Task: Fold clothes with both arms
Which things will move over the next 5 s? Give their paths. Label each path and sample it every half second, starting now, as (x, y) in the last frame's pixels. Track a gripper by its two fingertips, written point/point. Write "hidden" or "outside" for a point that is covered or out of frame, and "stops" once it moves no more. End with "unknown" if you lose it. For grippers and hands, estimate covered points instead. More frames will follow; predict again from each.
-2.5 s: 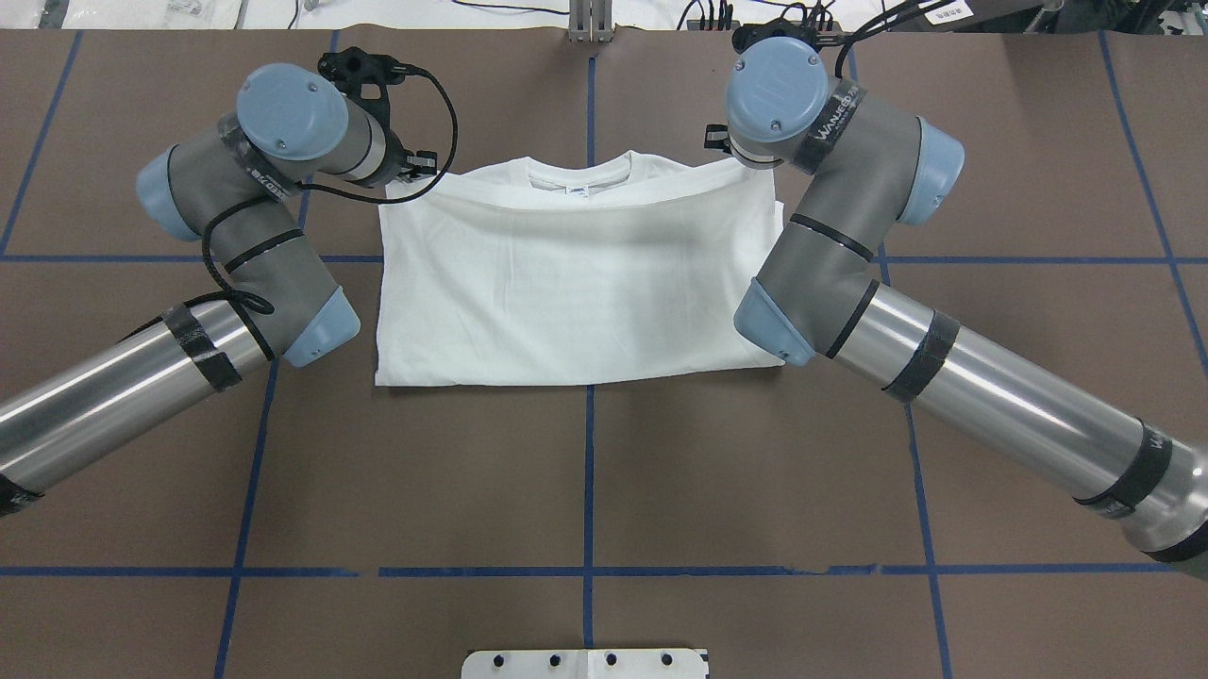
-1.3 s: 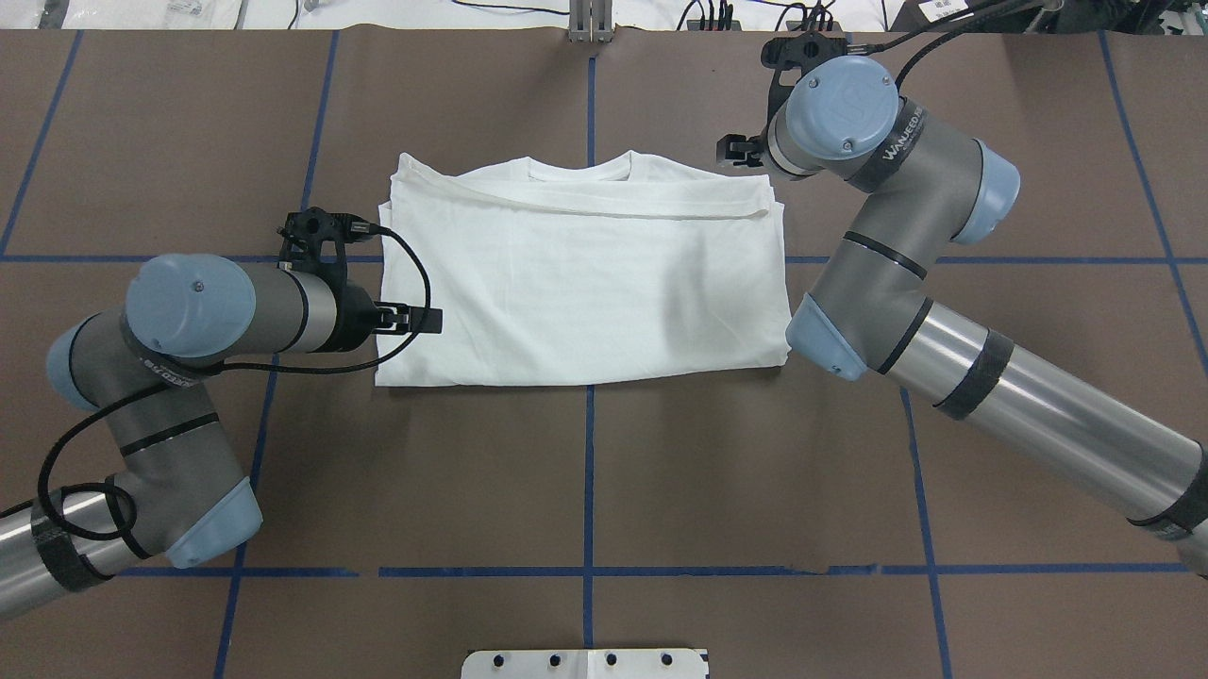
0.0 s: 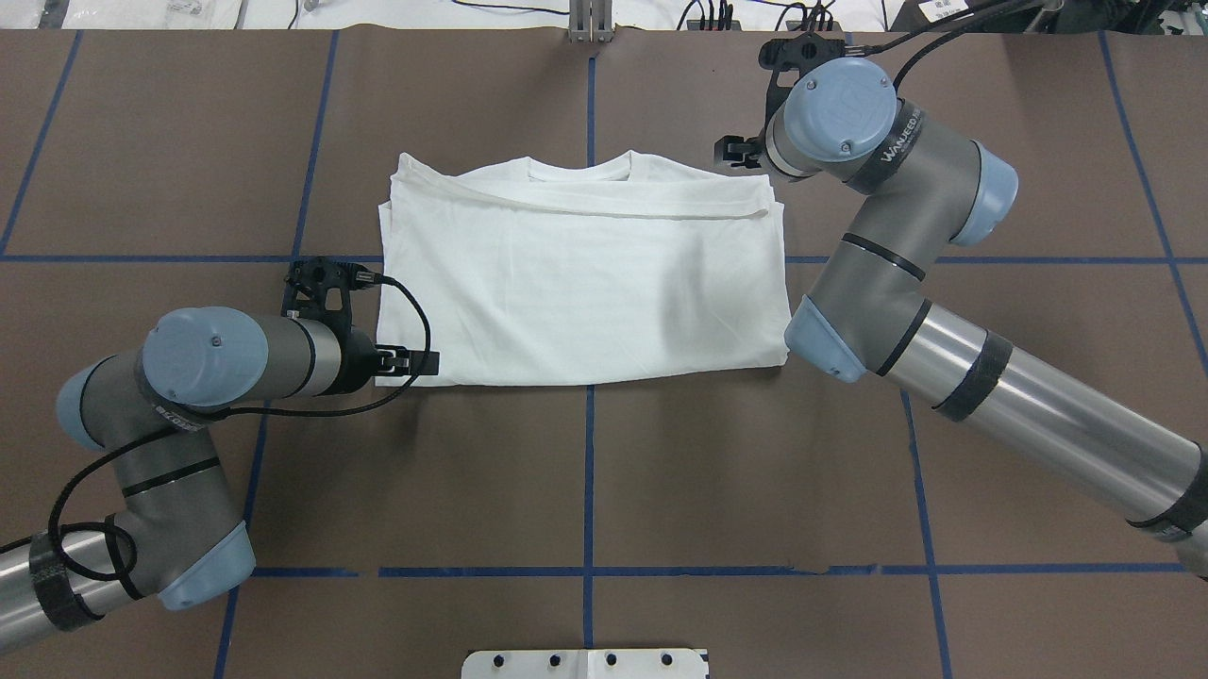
white T-shirt: (581, 274) (581, 274) (581, 274) (527, 257) (455, 236) (413, 216) stops
robot's left gripper: (376, 356)/(436, 361) (386, 359)/(426, 363) (402, 360)/(404, 360) (319, 306)/(322, 307) (248, 155)/(251, 156) (265, 68)/(268, 69) (237, 46)/(280, 62) (206, 54)/(273, 76) (194, 67)/(261, 86) stops
robot's right gripper: (735, 161)/(804, 162) (735, 163)/(804, 164) (734, 164)/(803, 165) (729, 163)/(798, 164) (712, 171)/(781, 172) (700, 177)/(769, 177) (631, 161)/(700, 171) (526, 164)/(592, 177) (508, 193)/(567, 202) (521, 212)/(566, 216) (525, 218)/(563, 220)

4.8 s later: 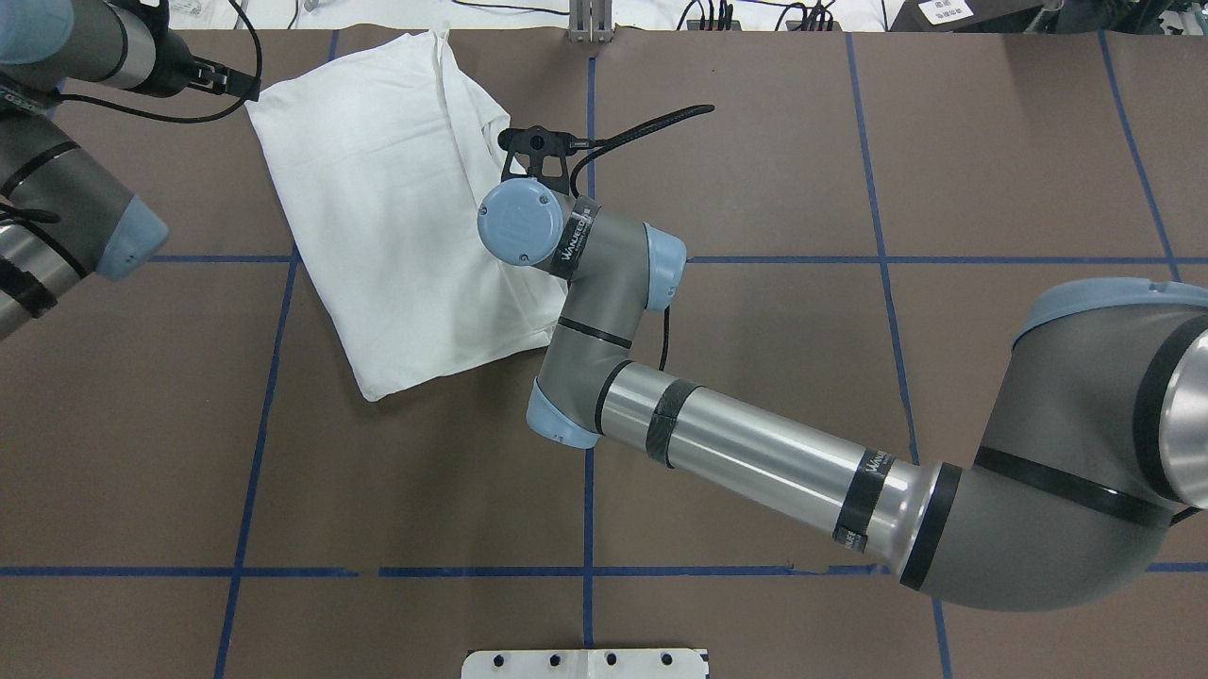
white T-shirt: (408, 213) (408, 213) (411, 212) (443, 231) (505, 271) (541, 299) stops
robot's right gripper: (523, 216)/(564, 219) (530, 219)/(562, 221) (545, 217)/(548, 217) (562, 208)/(565, 208) (625, 294)/(628, 294) (661, 355)/(664, 355) (604, 340)/(660, 339) (551, 259)/(619, 254) (575, 237)/(639, 226) (603, 250)/(665, 237) (615, 257)/(676, 242)

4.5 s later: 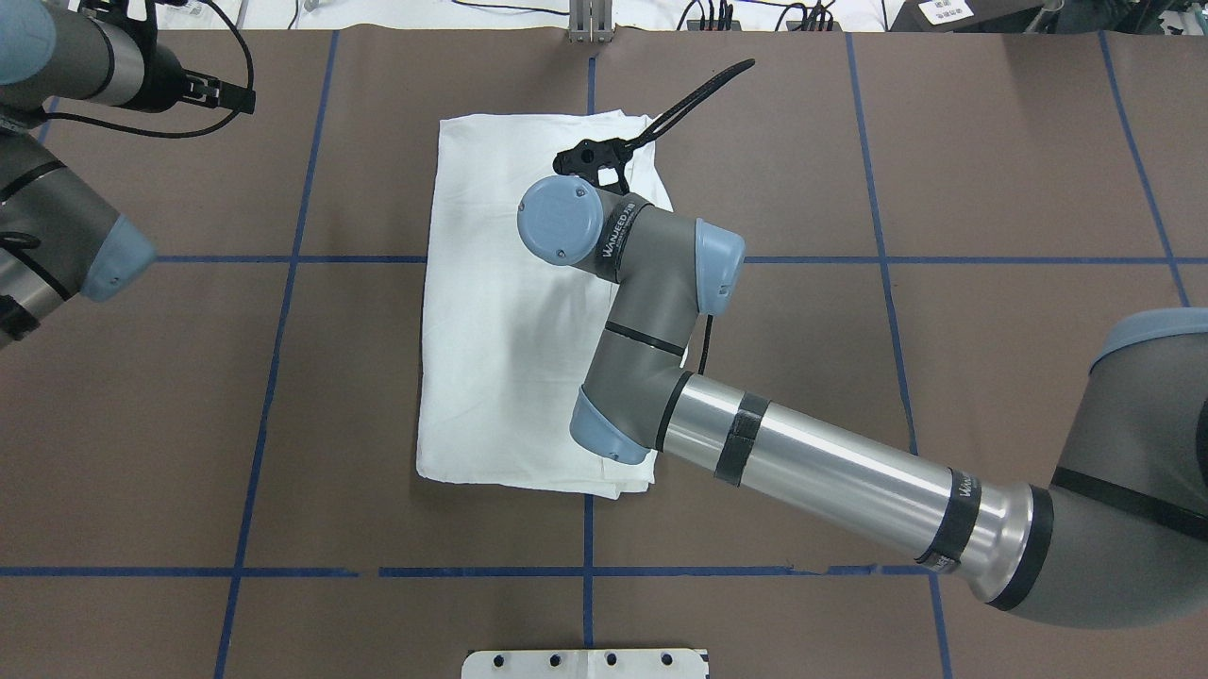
white T-shirt: (547, 304) (547, 304) (547, 304) (547, 304) (547, 304) (547, 304) (547, 304) (558, 303) (574, 302) stops
robot's right gripper: (603, 250)/(664, 237) (614, 256)/(675, 242) (631, 256)/(691, 236) (678, 252)/(739, 228) (705, 249)/(768, 223) (618, 229)/(684, 216) (613, 247)/(675, 235) (647, 261)/(708, 245) (703, 266)/(764, 244) (711, 265)/(777, 241) (636, 331)/(705, 322)

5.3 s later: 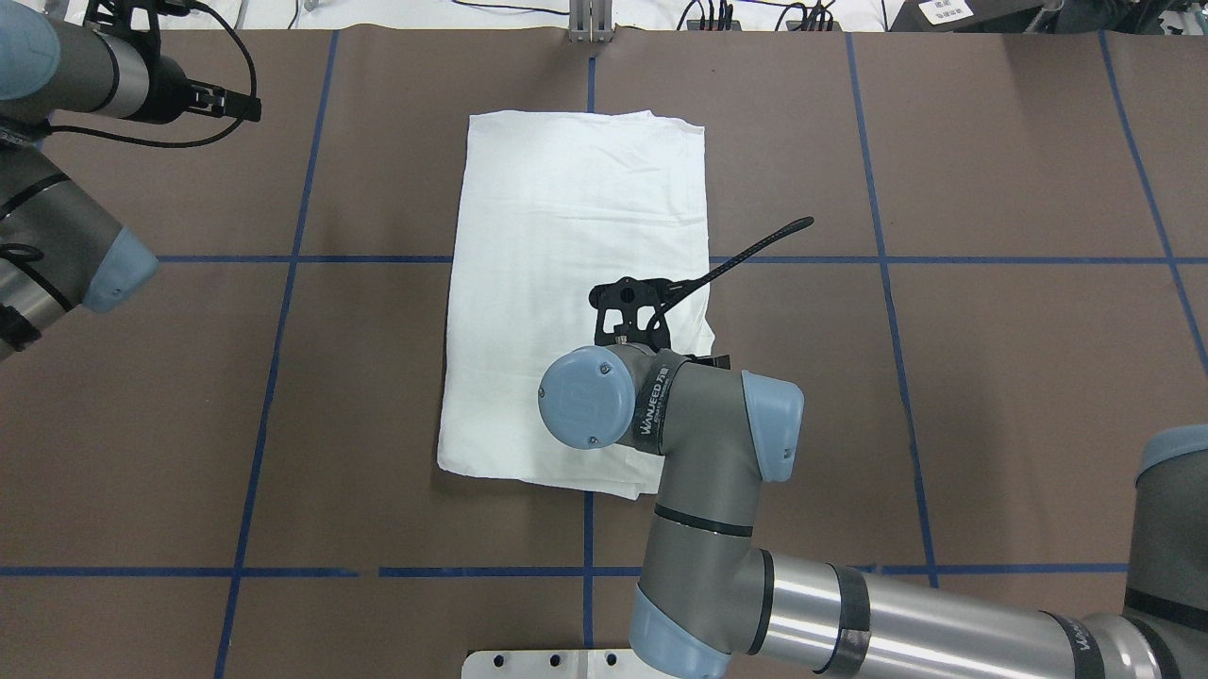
robot's left gripper: (191, 96)/(258, 111) (191, 97)/(258, 112) (193, 99)/(260, 115) (194, 100)/(260, 115) (195, 99)/(261, 114) (217, 130)/(281, 140) (294, 266)/(357, 259) (409, 401)/(469, 382) (441, 430)/(499, 412) (434, 435)/(492, 418) (436, 436)/(491, 420)
robot's right gripper: (637, 368)/(705, 363) (640, 370)/(707, 365) (654, 355)/(722, 354) (695, 365)/(762, 362) (759, 382)/(831, 374) (712, 371)/(792, 367) (719, 388)/(791, 393) (735, 406)/(799, 424) stops

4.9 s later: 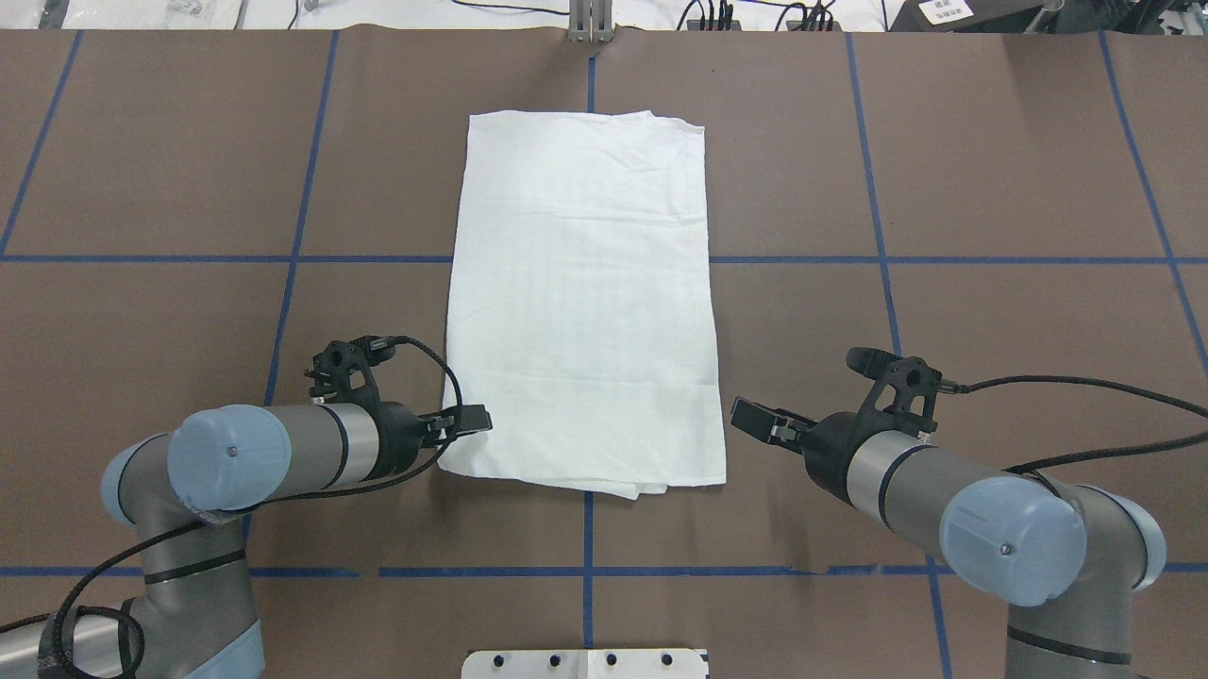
white T-shirt: (583, 304) (583, 304) (583, 304) (583, 304) (583, 304) (583, 304) (583, 304) (583, 304) (583, 304) (584, 309) (585, 332)
robot's left gripper: (435, 436)/(491, 419) (457, 438)/(485, 430) (458, 442)/(487, 433) (474, 436)/(476, 435) stops
robot's right gripper: (735, 405)/(799, 424) (736, 406)/(800, 424) (735, 410)/(798, 428) (688, 428)/(752, 456) (622, 445)/(674, 484) (612, 451)/(661, 492) (601, 454)/(648, 494) (597, 453)/(639, 490) (612, 459)/(623, 470) (622, 458)/(624, 460) (641, 504)/(643, 506)

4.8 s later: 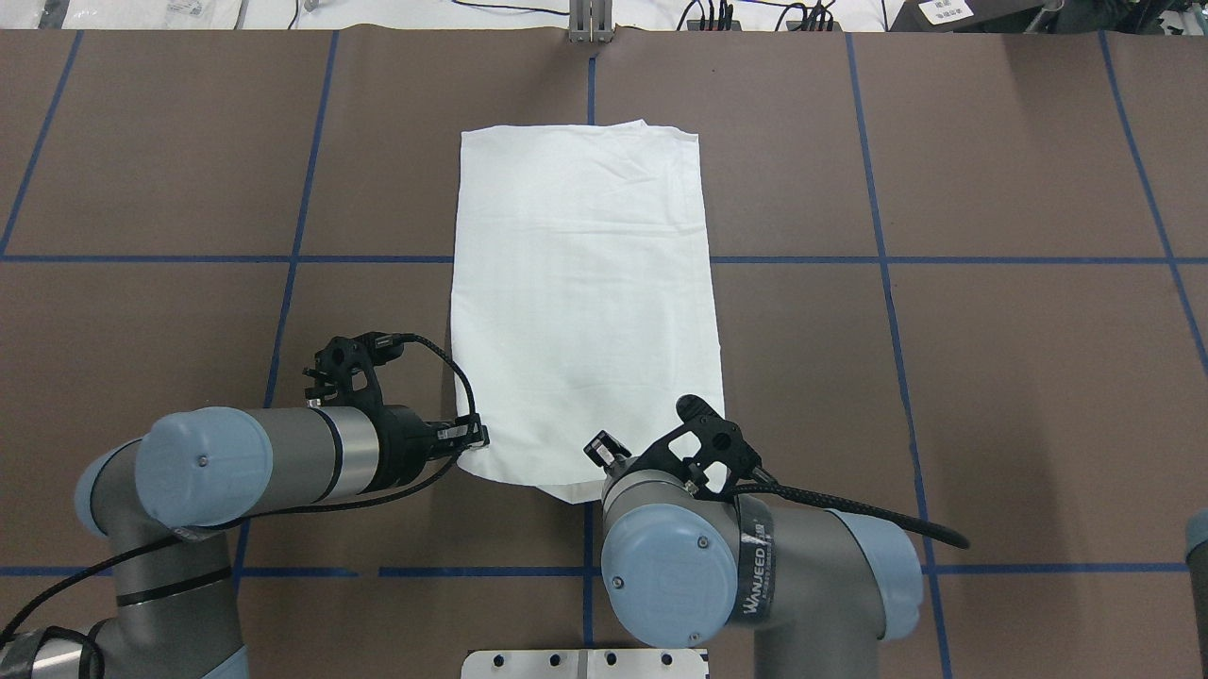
white T-shirt: (585, 313) (584, 352) (585, 366) (585, 340) (582, 328) stops
robot's left gripper: (484, 434)/(486, 434) (467, 456)/(470, 456) (464, 416)/(467, 415) (474, 310)/(477, 309) (480, 262)/(483, 262) (478, 250)/(482, 250) (441, 224)/(489, 226) (405, 223)/(470, 234) (420, 261)/(483, 278) (438, 266)/(500, 283) (449, 221)/(512, 231)
robot's right gripper: (631, 469)/(633, 471) (650, 527)/(652, 529) (660, 452)/(662, 453) (642, 332)/(644, 334) (634, 274)/(636, 275) (644, 261)/(647, 263) (611, 242)/(654, 260) (594, 240)/(660, 266) (593, 244)/(662, 264) (600, 237)/(670, 256) (606, 239)/(675, 259)

